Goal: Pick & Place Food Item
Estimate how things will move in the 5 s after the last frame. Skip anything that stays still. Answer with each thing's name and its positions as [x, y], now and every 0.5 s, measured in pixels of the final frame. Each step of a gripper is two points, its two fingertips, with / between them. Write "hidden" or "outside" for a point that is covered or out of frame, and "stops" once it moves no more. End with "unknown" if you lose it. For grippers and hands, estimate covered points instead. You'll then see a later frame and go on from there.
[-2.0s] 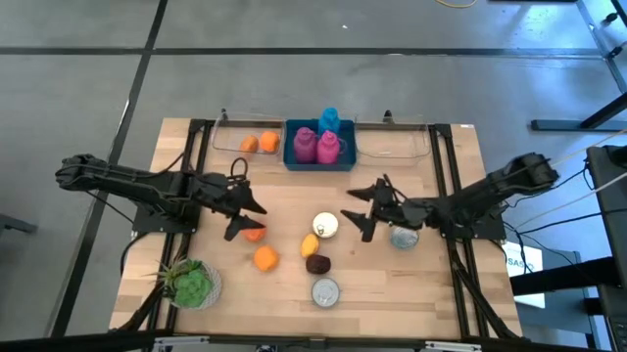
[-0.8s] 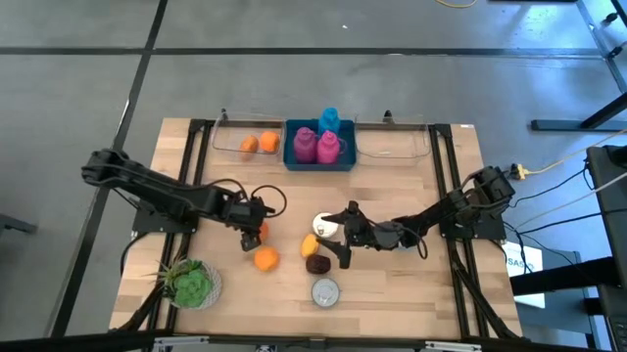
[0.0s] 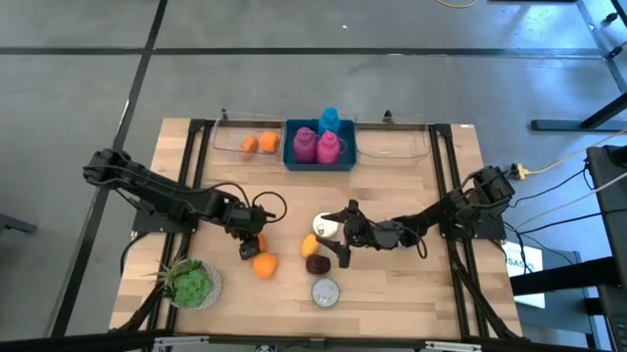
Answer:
red-orange peach: [255, 243] [256, 243] [255, 244] [255, 245] [255, 245] [255, 245] [255, 245] [254, 245] [252, 239] [257, 222] [261, 216]
robot's left gripper: [252, 236]/[255, 248] [255, 235]/[257, 247] [251, 237]/[254, 253] [251, 236]/[256, 253] [253, 230]/[259, 248] [252, 238]/[258, 257] [250, 240]/[255, 258] [250, 241]/[254, 257] [249, 238]/[253, 251] [259, 219]/[262, 233] [269, 207]/[270, 224]

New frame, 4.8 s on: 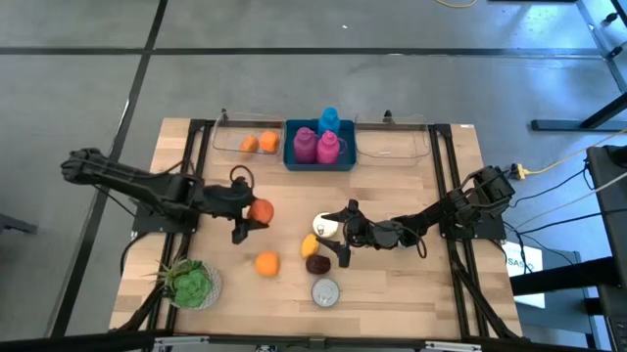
red-orange peach: [260, 212] [263, 220] [266, 229] [271, 226] [277, 212] [280, 206] [285, 205] [284, 194] [263, 174] [249, 155] [245, 134]
robot's left gripper: [267, 207]/[268, 223] [273, 216]/[272, 234] [275, 222]/[273, 241] [280, 220]/[276, 239] [288, 205]/[286, 223] [290, 197]/[287, 216] [296, 202]/[293, 220] [297, 182]/[297, 199] [270, 165]/[273, 181] [254, 147]/[260, 158] [245, 129]/[256, 136]
robot's right gripper: [316, 238]/[321, 217] [320, 262]/[316, 238] [340, 276]/[322, 256] [333, 246]/[317, 226] [315, 223]/[310, 203] [312, 218]/[310, 197] [312, 222]/[310, 202] [312, 229]/[310, 207] [312, 226]/[310, 205] [311, 217]/[311, 197] [311, 217]/[311, 197]

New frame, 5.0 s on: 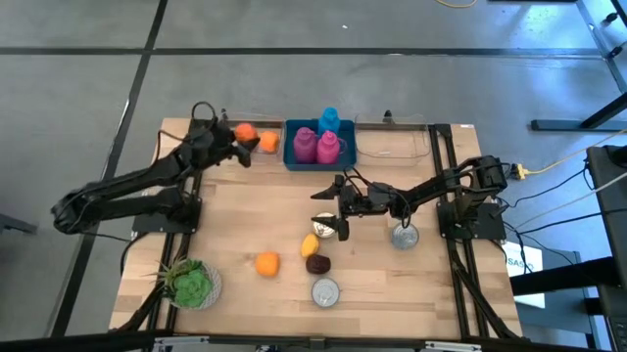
red-orange peach: [245, 134] [255, 130] [258, 130] [258, 135] [259, 139] [259, 142] [259, 142] [258, 142] [257, 142] stops
robot's left gripper: [245, 129]/[256, 136] [252, 127]/[265, 133] [252, 128]/[265, 135] [255, 138]/[267, 145] [254, 139]/[268, 147] [256, 133]/[270, 141] [253, 135]/[267, 144] [250, 138]/[264, 147] [250, 138]/[263, 148] [248, 136]/[264, 149] [258, 125]/[274, 139]

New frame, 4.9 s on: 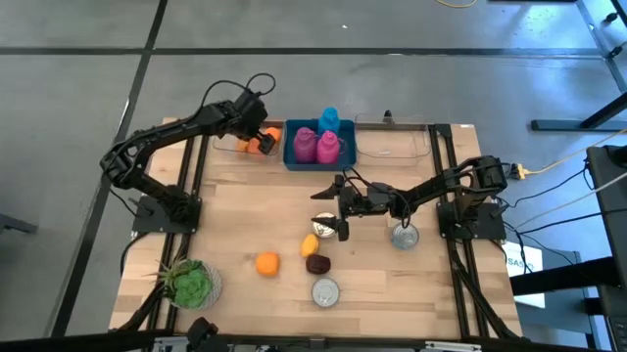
robot's left gripper: [254, 128]/[270, 141] [271, 136]/[282, 156] [273, 158]/[285, 183] [255, 166]/[259, 192] [236, 165]/[234, 190] [256, 192]/[252, 213] [267, 205]/[262, 224] [261, 237]/[246, 255] [273, 215]/[267, 236] [274, 192]/[275, 213] [277, 195]/[278, 215]
robot's right gripper: [311, 218]/[311, 197] [310, 216]/[311, 195] [311, 215]/[311, 196] [313, 228]/[310, 208] [313, 230]/[311, 209] [314, 232]/[310, 212] [317, 242]/[311, 221] [319, 246]/[311, 225] [318, 245]/[311, 224] [316, 239]/[310, 219] [314, 234]/[310, 215]

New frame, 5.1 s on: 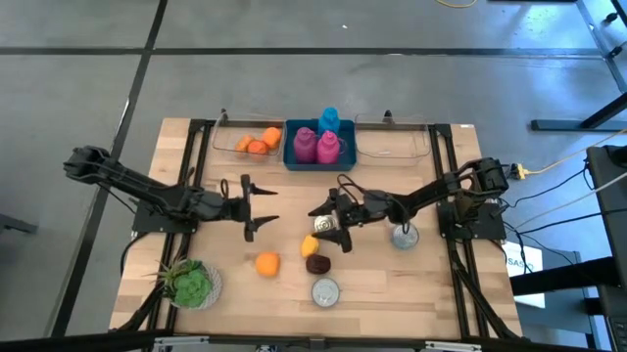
gold-lidded tin can: [325, 226] [325, 226] [325, 226] [325, 225] [324, 222] [325, 220] [329, 217] [330, 216] [329, 209] [328, 203] [341, 198]
robot's left gripper: [278, 196]/[279, 217] [286, 217]/[283, 237] stops
robot's right gripper: [311, 234]/[308, 215] [309, 247]/[308, 226] [326, 247]/[327, 225] [327, 246]/[329, 225] [327, 236]/[329, 221] [327, 230]/[328, 222] [328, 227]/[328, 227] [328, 226]/[328, 225] [324, 220]/[324, 220] [324, 214]/[324, 214] [337, 208]/[337, 208]

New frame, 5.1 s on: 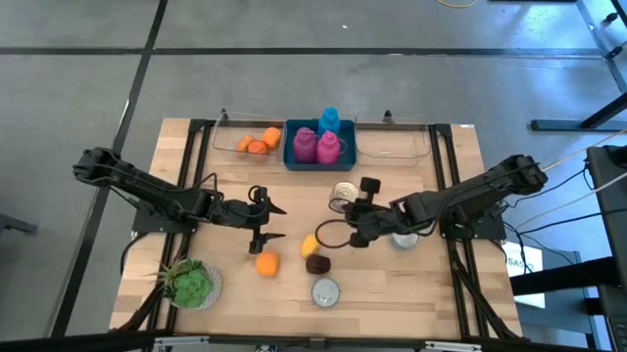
gold-lidded tin can: [344, 198] [363, 176] [376, 160] [379, 143] [376, 135] [372, 136] stops
robot's right gripper: [343, 205]/[343, 205] [360, 185]/[360, 185] [372, 169]/[372, 169] [375, 149]/[375, 149] [373, 138]/[373, 138] [366, 140]/[366, 140] [365, 139]/[365, 139] [364, 139]/[364, 139] [363, 139]/[364, 137] [362, 143]/[367, 134] [366, 134]/[372, 125]

